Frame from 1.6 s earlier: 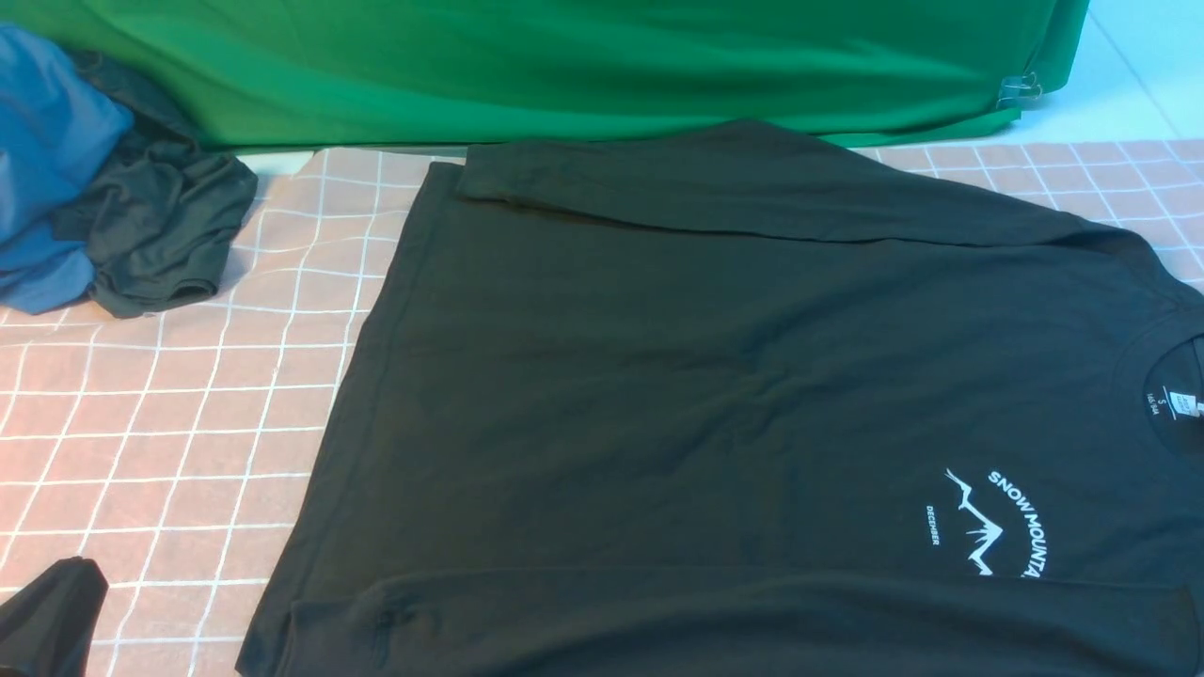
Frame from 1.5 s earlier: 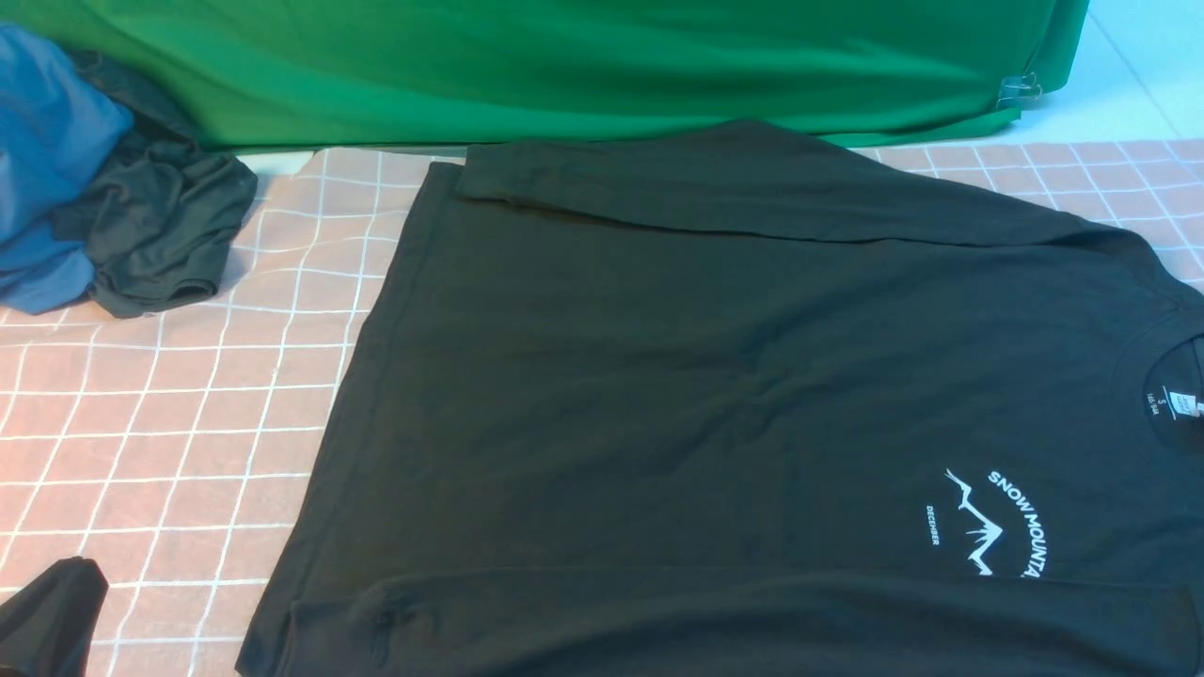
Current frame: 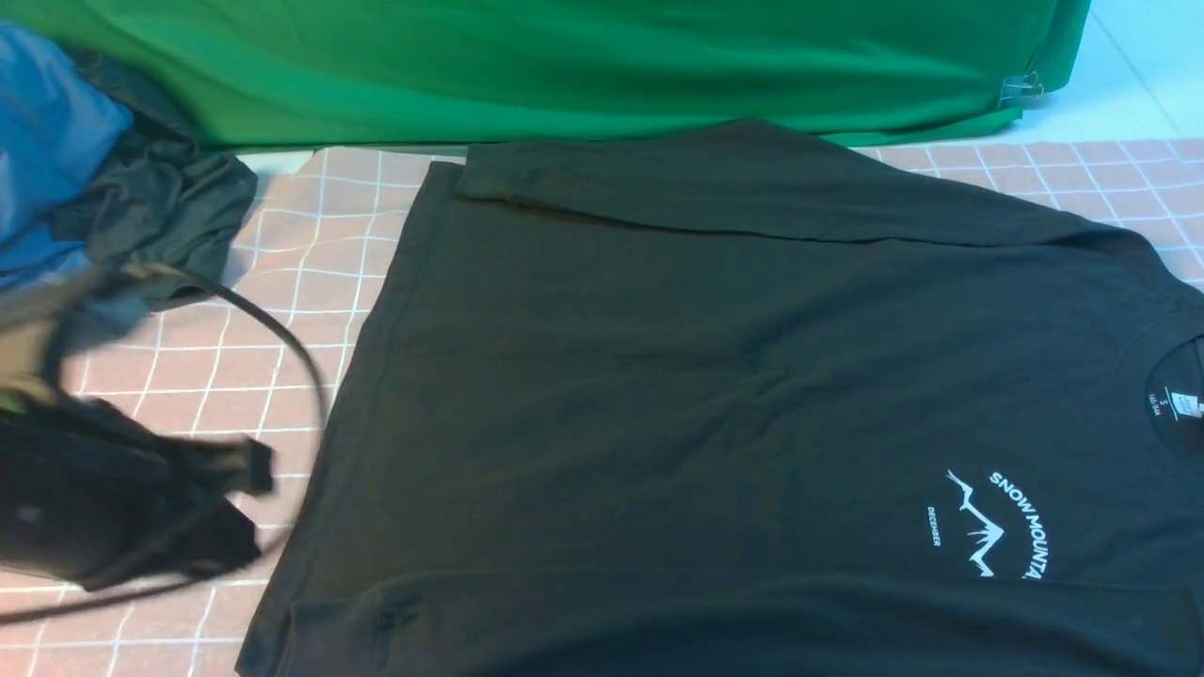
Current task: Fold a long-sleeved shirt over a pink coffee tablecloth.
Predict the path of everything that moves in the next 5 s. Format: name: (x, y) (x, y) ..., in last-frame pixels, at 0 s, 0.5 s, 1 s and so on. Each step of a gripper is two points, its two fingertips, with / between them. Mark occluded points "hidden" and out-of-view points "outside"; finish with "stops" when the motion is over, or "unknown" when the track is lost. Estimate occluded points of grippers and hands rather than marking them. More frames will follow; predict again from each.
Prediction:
robot's left gripper: (231, 543)/(233, 542) (305, 566)/(328, 570) (290, 582)/(379, 609) (342, 619)/(350, 621) (367, 473)/(375, 474) (412, 268)/(419, 269) (432, 236)/(439, 237) (450, 224)/(457, 226) (356, 251)/(397, 258) (328, 534)/(330, 534) (229, 642)/(292, 638)
robot's right gripper: outside (1150, 438)/(1157, 436) (1148, 433)/(1156, 432) (1147, 432)/(1155, 430) stops

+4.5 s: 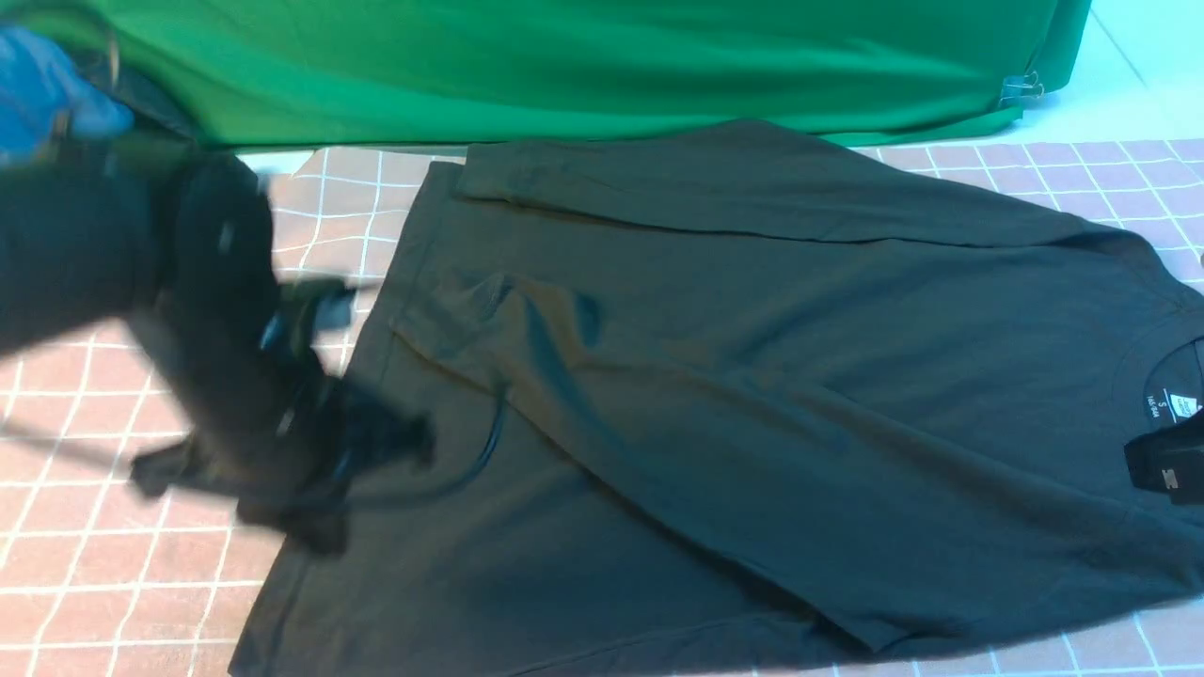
dark long-sleeved shirt: (741, 418) (741, 418) (741, 418) (740, 420) (739, 423) (736, 437) (744, 480) (749, 500) stops
robot's left gripper: (328, 534)/(330, 534) (229, 642)/(292, 638) (244, 656)/(317, 644) (260, 639)/(266, 638) (254, 632)/(260, 631) (249, 642)/(256, 640) outside outside (216, 411)/(265, 393) (388, 239)/(390, 238) (425, 262)/(461, 251)
robot's right gripper: (1139, 432)/(1151, 431) (1138, 428)/(1153, 425) (1138, 433)/(1153, 430) (982, 594)/(1008, 565) (893, 646)/(931, 570) (949, 663)/(953, 655) outside outside outside outside (1169, 671)/(1174, 667)

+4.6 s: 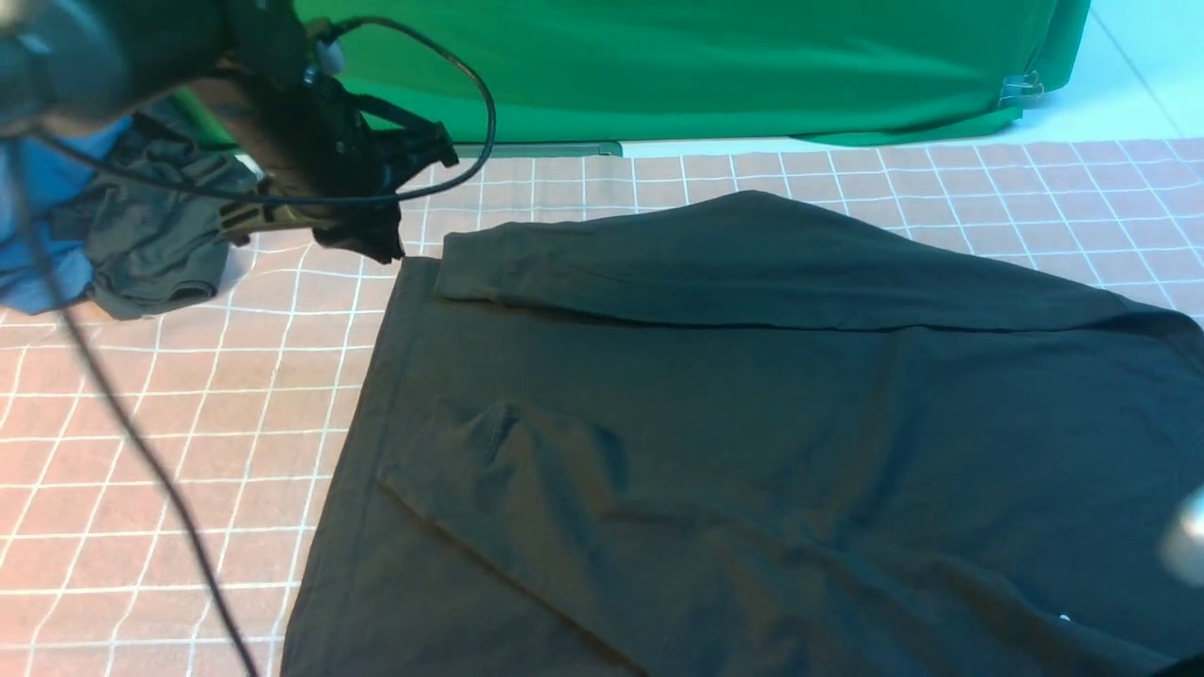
robot's left gripper: (395, 246)/(397, 246) (427, 267)/(472, 255) (475, 269)/(484, 267) (443, 202)/(449, 201) (368, 275)/(376, 274) (345, 395)/(353, 394) (315, 465)/(359, 459) outside outside outside outside
robot's right gripper: outside (1169, 671)/(1174, 667) (1169, 671)/(1174, 667) (1165, 664)/(1170, 660) (1154, 643)/(1159, 639) (1134, 601)/(1139, 597) (1165, 589)/(1171, 586) (1165, 578)/(1171, 575) (1164, 577)/(1170, 573) (1163, 577)/(1169, 573) outside

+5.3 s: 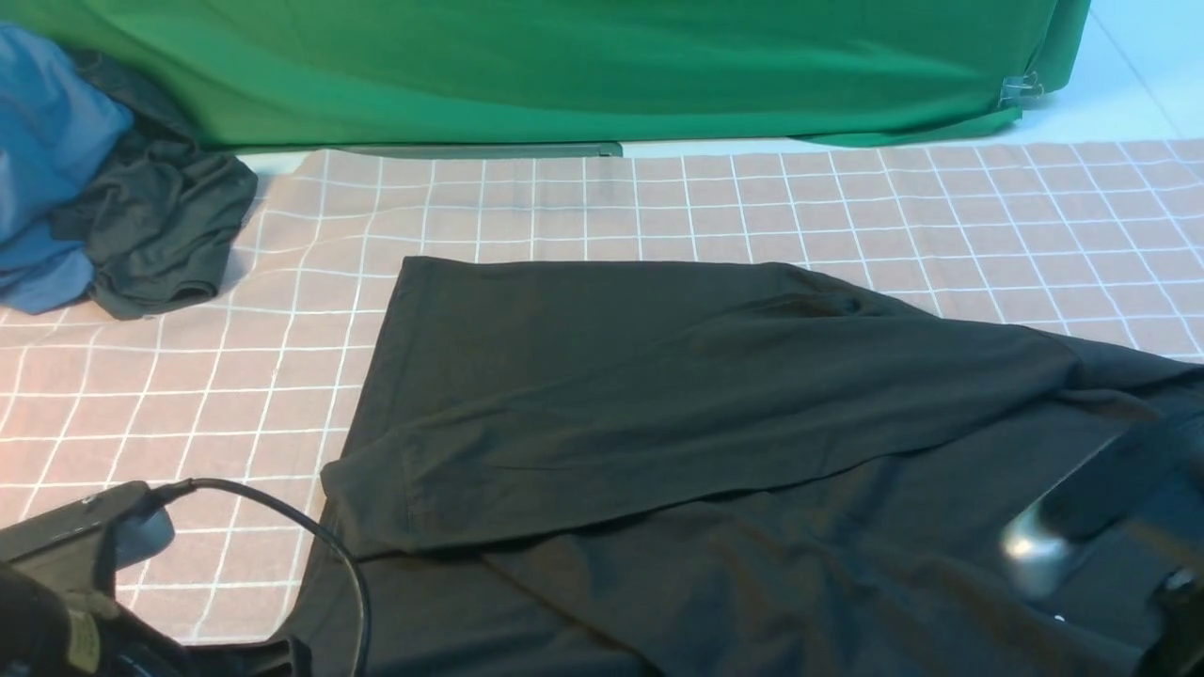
dark long-sleeved shirt: (749, 519) (749, 519) (749, 519) (749, 519) (750, 508) (753, 477) (755, 445) (756, 431) stops
robot's left gripper: outside outside outside outside outside (315, 490)/(321, 487) (369, 295)/(373, 292) (396, 321)/(400, 319) (396, 332)/(401, 330) (398, 332)/(402, 330) (410, 324)/(414, 322)
robot's right gripper: outside outside outside outside outside (1088, 668)/(1091, 660) (1037, 456)/(1041, 452) (936, 350)/(978, 331) (848, 441)/(892, 398) (813, 389)/(854, 354) (838, 364)/(842, 360)

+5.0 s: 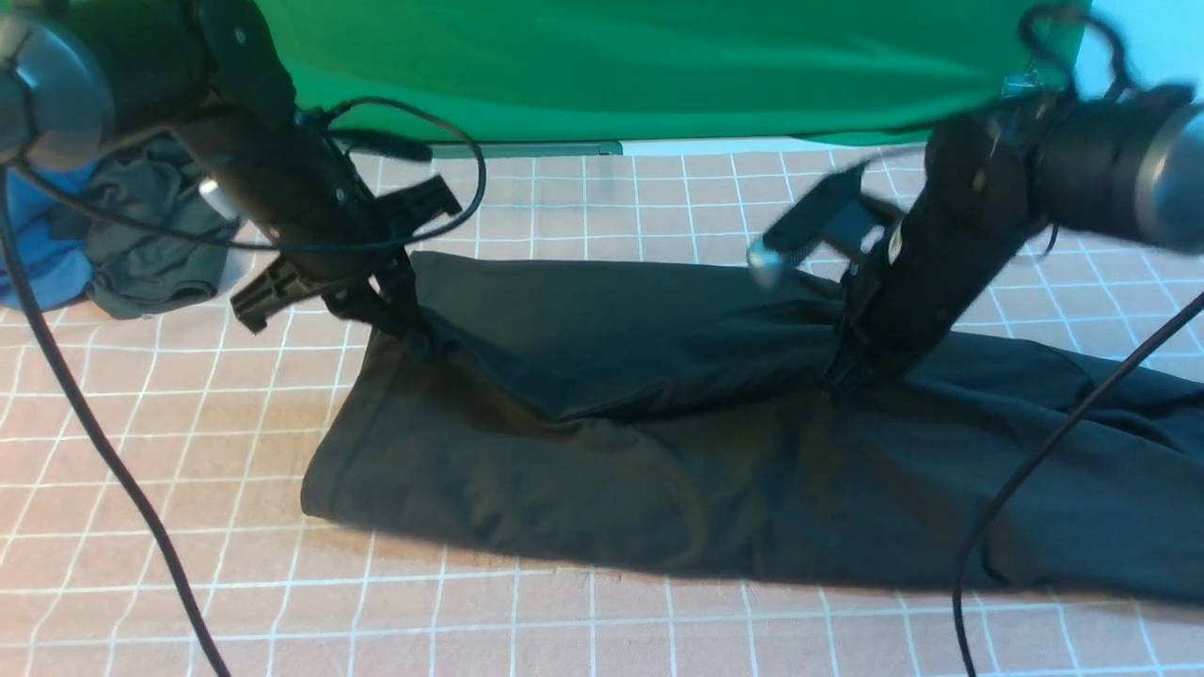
dark long-sleeved shirt: (756, 429) (751, 389) (750, 381) stops
robot's left gripper: (410, 317)/(414, 314) (418, 205)/(422, 202) (422, 198)/(426, 195) (377, 143)/(418, 120) (585, 280)/(587, 279) (613, 257)/(614, 257) (516, 211)/(517, 211) (501, 365)/(503, 365) stops
robot's right gripper: (840, 351)/(844, 347) (856, 252)/(860, 249) (819, 251)/(828, 244) (876, 166)/(895, 154) (823, 171)/(827, 169) (833, 218)/(837, 216) (1073, 220)/(1078, 219) (1072, 331)/(1111, 328) (1049, 381)/(1071, 378) (1103, 309)/(1110, 308) (1079, 302)/(1093, 299)

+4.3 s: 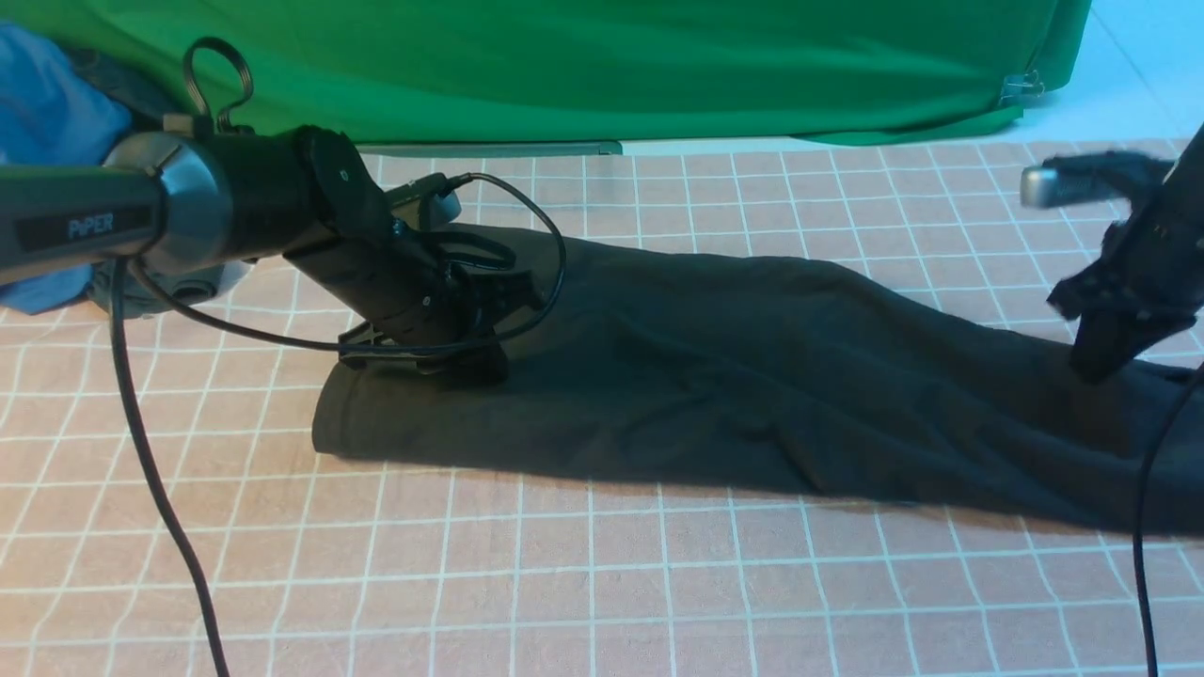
dark long-sleeved shirt: (749, 380) (750, 379) (752, 378) (752, 378) (752, 378) (741, 391) (687, 423) stops
robot's left gripper: (499, 365)/(501, 365) (497, 366)/(499, 366) (460, 310)/(462, 309) (311, 346)/(320, 343) (305, 423)/(392, 402) (312, 453)/(322, 451) (232, 498)/(243, 497) (190, 405)/(245, 396) (350, 471)/(351, 470) (334, 467)/(336, 466) (308, 401)/(310, 400)
robot's right gripper: (1074, 354)/(1080, 353) (1100, 289)/(1107, 287) (1097, 279)/(1149, 268) (1187, 238)/(1193, 238) (1156, 280)/(1162, 279) (1182, 315)/(1188, 314) outside (1144, 446)/outside (1176, 452)/(1193, 454) outside (1129, 390)/outside

